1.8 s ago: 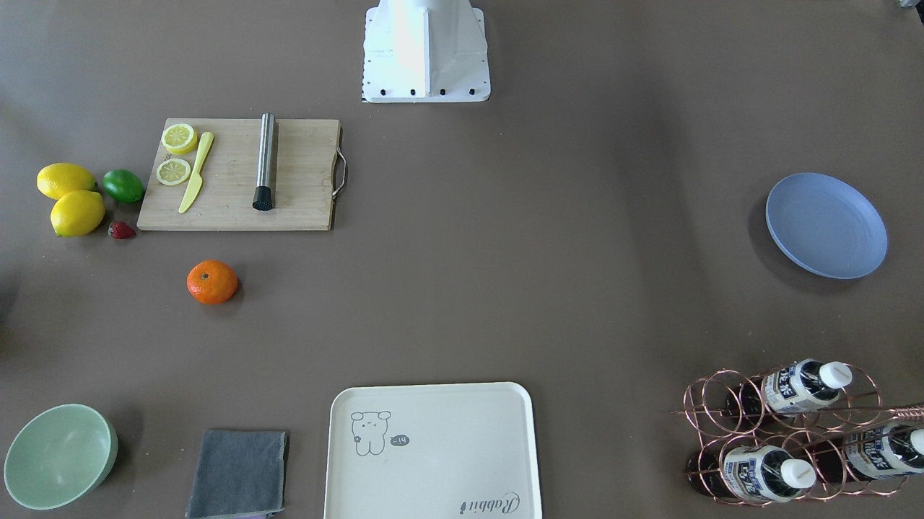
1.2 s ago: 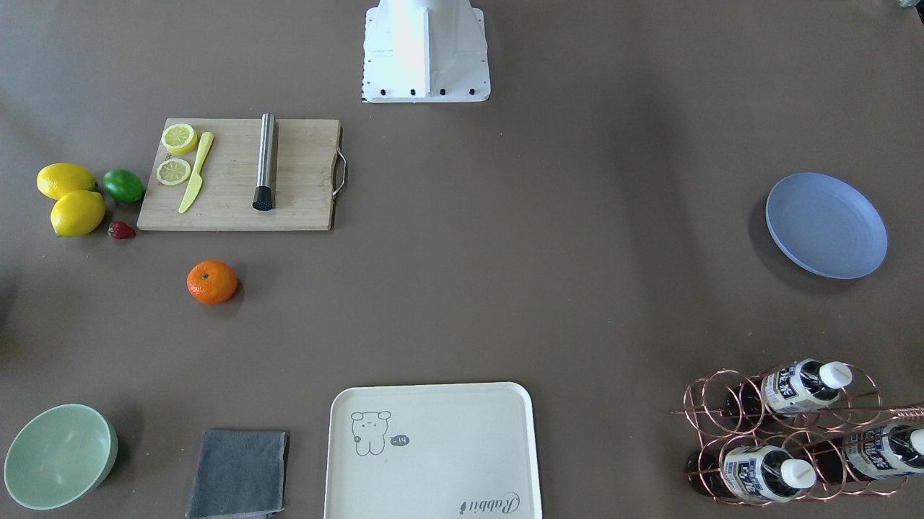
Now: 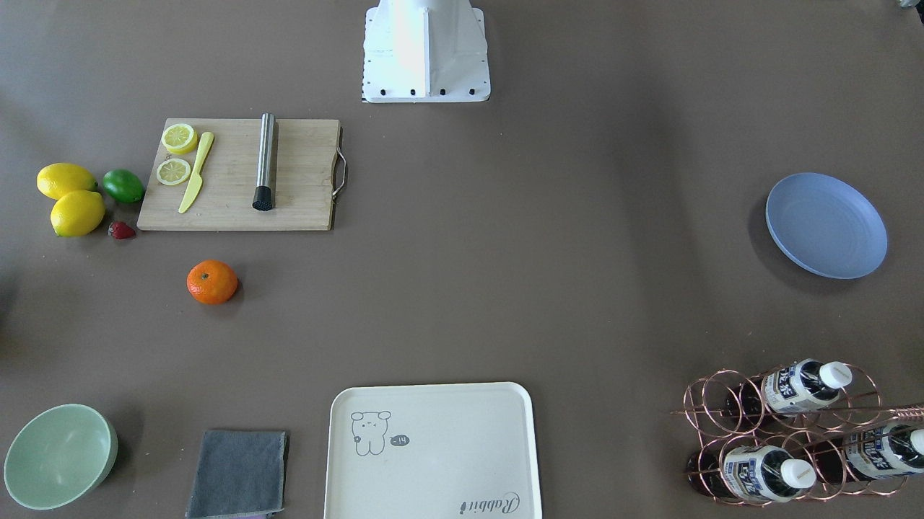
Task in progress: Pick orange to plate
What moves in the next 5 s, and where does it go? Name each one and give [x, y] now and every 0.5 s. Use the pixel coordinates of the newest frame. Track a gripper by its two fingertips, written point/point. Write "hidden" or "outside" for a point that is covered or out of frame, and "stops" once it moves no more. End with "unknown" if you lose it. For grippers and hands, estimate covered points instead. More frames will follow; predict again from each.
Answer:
robot's left gripper: outside outside outside outside outside outside outside outside outside/[914, 203] [909, 221]/[866, 204] [896, 229]/[855, 211]

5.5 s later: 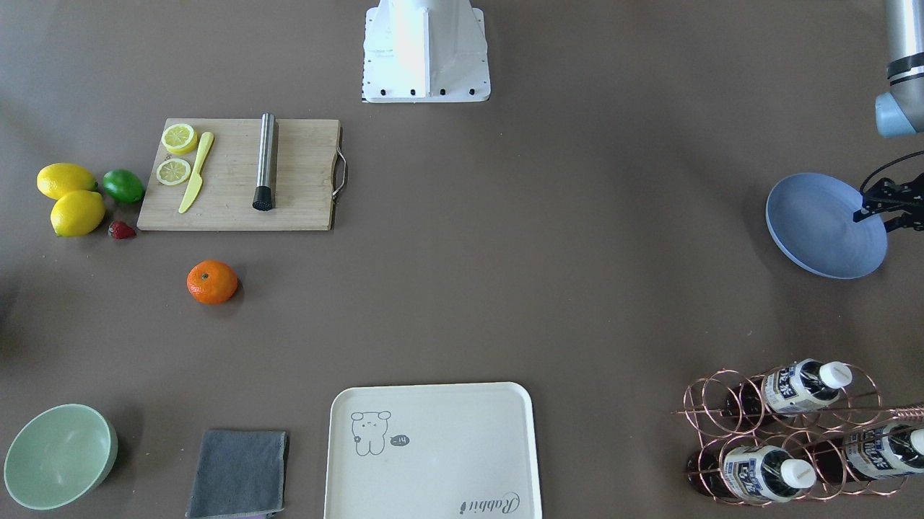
blue plate: [826, 225] [810, 208] [792, 210] [752, 189] [597, 189] [500, 198] [439, 212] [421, 221] stops
robot's left gripper: [876, 230]/[850, 218] [855, 228]/[850, 225] [845, 225]/[843, 224] [801, 202]/[800, 201] [653, 192]/[651, 191] [521, 187]/[519, 186] [479, 201]/[477, 201] [485, 212]/[468, 211] [502, 213]/[460, 209] [529, 218]/[484, 213] [552, 229]/[505, 220]
robot's right gripper: outside outside outside outside outside outside outside [17, 248]/outside [100, 257]/[39, 257] [188, 257]/[130, 259] [222, 268]/[166, 269]

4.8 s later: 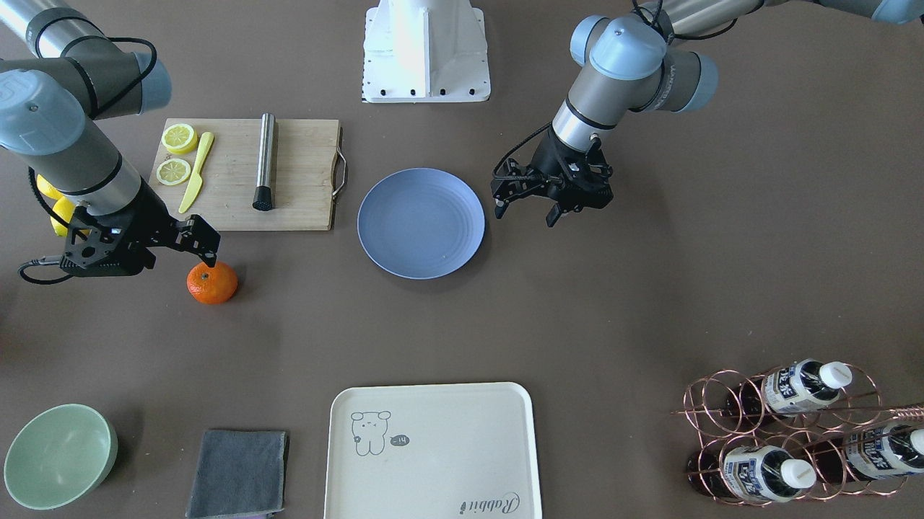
orange: [212, 283] [212, 283] [212, 283] [212, 283] [271, 255] [330, 227] [372, 216] [399, 221] [426, 227] stops
robot's left gripper: [543, 224]/[497, 217] [570, 234]/[521, 222] [588, 233]/[538, 220] [614, 241]/[563, 228] [650, 251]/[597, 236] [747, 263]/[689, 244] [861, 267]/[798, 248] [920, 257]/[855, 238] outside/[868, 239] outside/[898, 238] outside
robot's right gripper: [210, 262]/[154, 264] [228, 272]/[173, 274] [234, 277]/[181, 278] [240, 276]/[188, 277] [258, 273]/[215, 276] [333, 237]/[291, 239] [419, 196]/[379, 197] [447, 211]/[408, 210] [451, 220]/[409, 220] [439, 212]/[389, 211] [345, 188]/[285, 187]

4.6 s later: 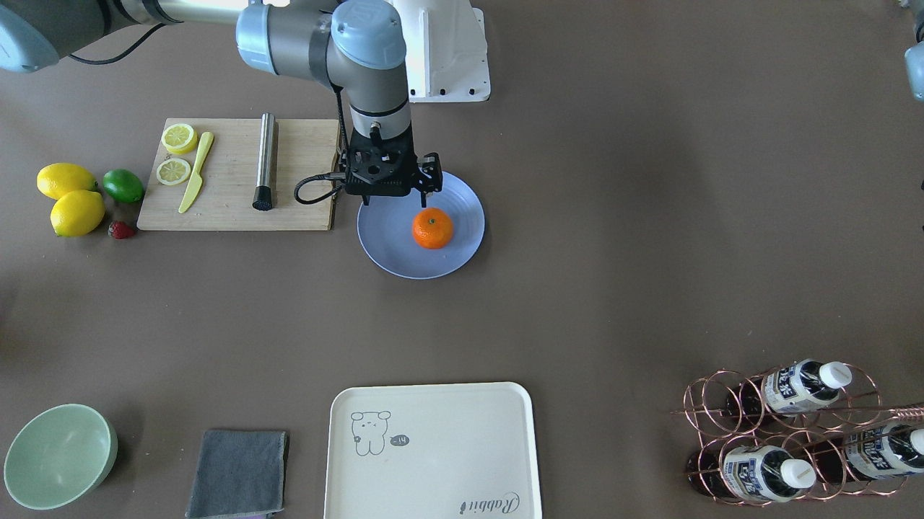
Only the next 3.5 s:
robot's left gripper: outside/[920, 236] outside outside outside outside outside outside outside
robot's right gripper: [422, 206]/[369, 204] [291, 185]/[228, 186] [47, 191]/outside outside outside outside outside outside

